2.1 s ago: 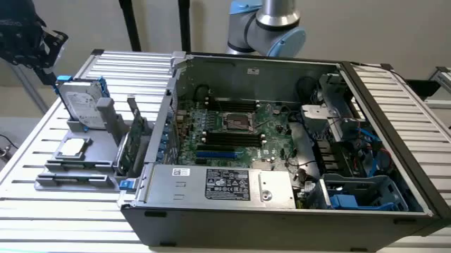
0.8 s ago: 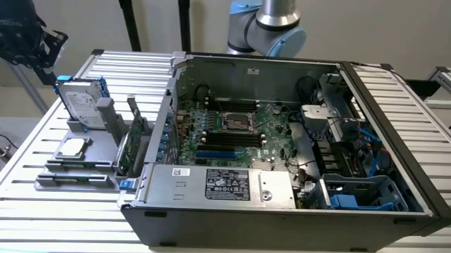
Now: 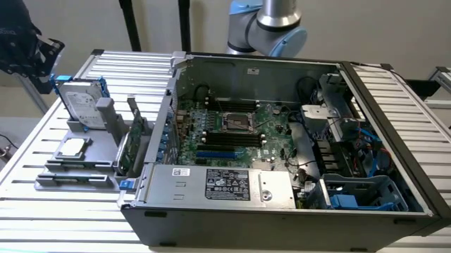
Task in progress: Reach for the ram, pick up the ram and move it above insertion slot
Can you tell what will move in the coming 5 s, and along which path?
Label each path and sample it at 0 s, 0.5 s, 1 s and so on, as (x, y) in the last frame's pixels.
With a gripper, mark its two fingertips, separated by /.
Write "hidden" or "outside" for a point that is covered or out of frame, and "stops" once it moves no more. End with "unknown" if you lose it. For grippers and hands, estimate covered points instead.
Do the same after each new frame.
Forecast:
gripper: (39, 92)/(39, 92) (39, 103)/(38, 103) (38, 115)/(37, 115) (38, 124)/(38, 124) (38, 125)/(38, 125) (38, 125)/(38, 125) (38, 126)/(38, 126) stops

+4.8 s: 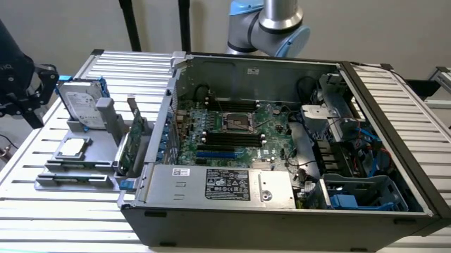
gripper: (38, 129)/(37, 129) (38, 130)/(38, 130) (38, 131)/(38, 131) (38, 132)/(38, 132) (39, 133)/(38, 133) (39, 134)/(39, 135) (40, 136)/(40, 136) (40, 137)/(40, 138) (41, 139)/(41, 139) stops

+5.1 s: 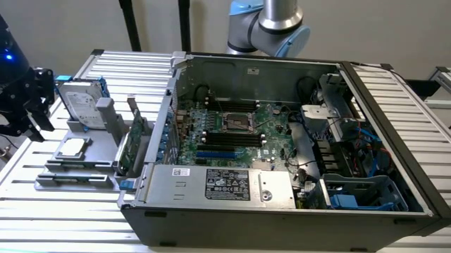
gripper: (45, 136)/(40, 143) (48, 135)/(40, 148) (50, 139)/(42, 152) (52, 142)/(45, 155) (54, 145)/(48, 158) (57, 148)/(51, 161) (60, 151)/(55, 164) (63, 154)/(57, 167) (64, 157)/(60, 170) (66, 160)/(62, 173) (68, 163)/(64, 175)

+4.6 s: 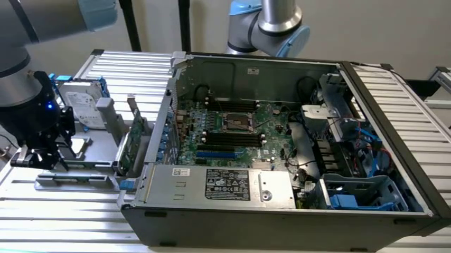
gripper: (67, 161)/(63, 173) (68, 163)/(65, 176) (70, 166)/(66, 178) (71, 169)/(68, 181) (73, 172)/(69, 184) (74, 174)/(71, 187) (75, 176)/(72, 188) (74, 177)/(71, 189) (73, 181)/(71, 186) stops

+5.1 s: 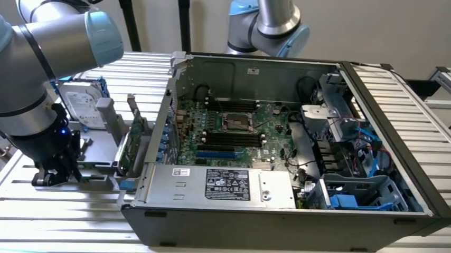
green RAM stick: (73, 179) (72, 179) (71, 178) (71, 177) (69, 175) (67, 172) (64, 170) (63, 169) (62, 167) (60, 165) (59, 164)
gripper: (72, 183)/(72, 184) (72, 183)/(72, 184) (72, 182)/(71, 183) (71, 181)/(71, 182) (70, 179)/(70, 181) (68, 177)/(68, 178) (66, 173)/(66, 175) (66, 172)/(65, 174) (65, 170)/(64, 172) (64, 168)/(63, 170) (63, 167)/(62, 168)

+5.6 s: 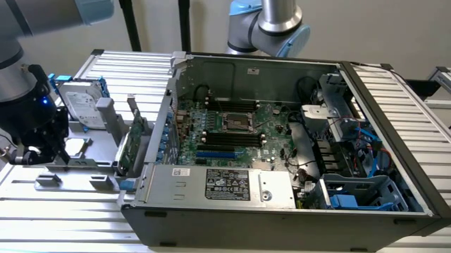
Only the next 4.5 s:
green RAM stick: (58, 162) (58, 160) (58, 155) (61, 149) (68, 141) (76, 133) (84, 125) (92, 118) (103, 112) (113, 108)
gripper: (62, 165)/(62, 167) (61, 163)/(61, 165) (60, 159)/(59, 160) (63, 152)/(62, 154) (70, 144)/(70, 145) (79, 135)/(79, 136) (91, 126)/(90, 127) (103, 116)/(103, 118) (116, 107)/(116, 109) (131, 104)/(131, 105)

